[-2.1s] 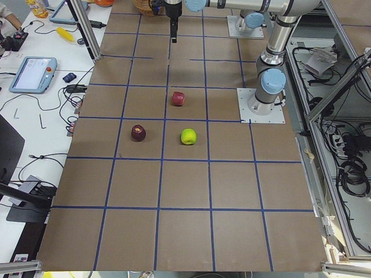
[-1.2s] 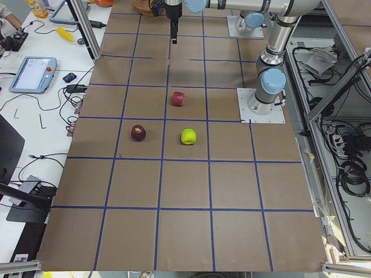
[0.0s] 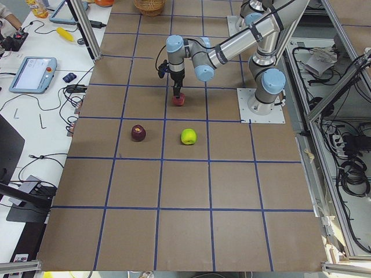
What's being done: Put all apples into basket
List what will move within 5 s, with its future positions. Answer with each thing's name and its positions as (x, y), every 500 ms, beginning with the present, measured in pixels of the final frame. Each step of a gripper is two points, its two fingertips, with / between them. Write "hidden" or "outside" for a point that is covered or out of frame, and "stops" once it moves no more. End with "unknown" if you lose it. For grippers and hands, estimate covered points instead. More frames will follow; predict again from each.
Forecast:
red apple: (178, 98) (178, 98) (178, 91) (176, 73) (174, 54) stops
robot's left gripper: (178, 98)/(181, 87) (178, 103)/(181, 92) (178, 102)/(180, 94) (175, 82)/(174, 73) (176, 58)/(173, 50) (175, 56)/(171, 45) (171, 57)/(166, 46) (173, 68)/(172, 58) (179, 94)/(180, 83) (184, 125)/(186, 112) (185, 137)/(188, 124)
robot's right gripper: outside outside outside outside outside outside outside (179, 14)/(179, 6) (181, 33)/(178, 25) (179, 54)/(176, 45) (178, 58)/(176, 48)

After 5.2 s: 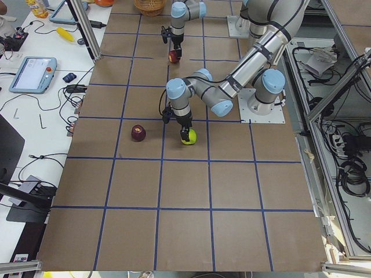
red apple: (174, 56) (174, 56) (173, 55) (166, 35) hidden hidden hidden hidden hidden hidden hidden
green apple: (188, 137) (188, 136) (187, 135) (182, 116) (176, 90) (173, 66) (173, 61) (173, 55) stops
robot's left gripper: (188, 141)/(190, 127) (190, 144)/(192, 130) (189, 141)/(191, 131) (182, 122)/(185, 112) (175, 96)/(177, 87) (176, 70)/(175, 62) (177, 59)/(175, 50) (177, 58)/(175, 47) (173, 57)/(170, 45) (161, 70)/(158, 59) (148, 102)/(146, 90)
robot's right gripper: (178, 60)/(176, 50) (176, 64)/(174, 54) (174, 62)/(172, 54) (167, 43)/(167, 36) (155, 12)/(157, 6) outside outside outside outside outside outside

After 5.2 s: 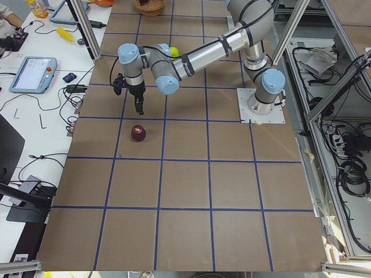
dark red apple: (138, 133) (138, 133) (138, 134) (138, 131) (140, 120) (142, 109) (149, 90) (157, 70) (165, 50) (168, 51) (170, 52)
robot's left gripper: (142, 113)/(142, 101) (137, 129)/(141, 116) (135, 137)/(140, 124) (135, 142)/(140, 129) (138, 139)/(142, 128) (141, 120)/(144, 109) (152, 93)/(153, 83) (159, 68)/(157, 59) (168, 56)/(165, 48) (174, 58)/(171, 51) (173, 49)/(170, 40)
robot's right gripper: outside (157, 1)/outside (165, 32)/(165, 24) (169, 47)/(168, 40) (171, 53)/(170, 46) (173, 57)/(172, 50) (171, 53)/(170, 48) (162, 20)/(164, 15) outside outside outside

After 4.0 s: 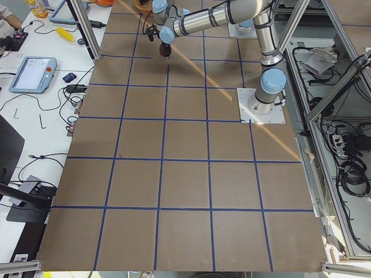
dark red apple: (165, 50) (168, 51) (170, 52) (172, 53) (172, 53) (172, 53) (172, 53) (172, 53) (171, 53) (169, 53) (164, 38)
robot's left gripper: (167, 56)/(165, 48) (174, 58)/(171, 51) (173, 50)/(170, 40) (183, 39)/(180, 29) (188, 41)/(186, 30) (187, 42)/(188, 31) (184, 42)/(186, 31) (183, 42)/(184, 31) stops
robot's right gripper: outside outside outside outside outside (159, 8)/(160, 0) (164, 36)/(166, 28) (167, 53)/(170, 45) (170, 58)/(172, 50) (168, 58)/(170, 52) (163, 50)/(165, 44)

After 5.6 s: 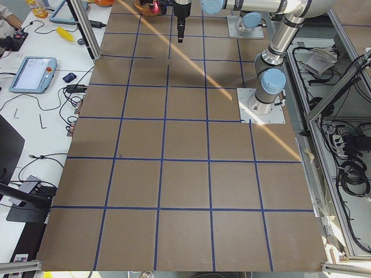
robot's right gripper: (152, 8)/(155, 4) outside outside outside outside outside outside outside outside outside outside

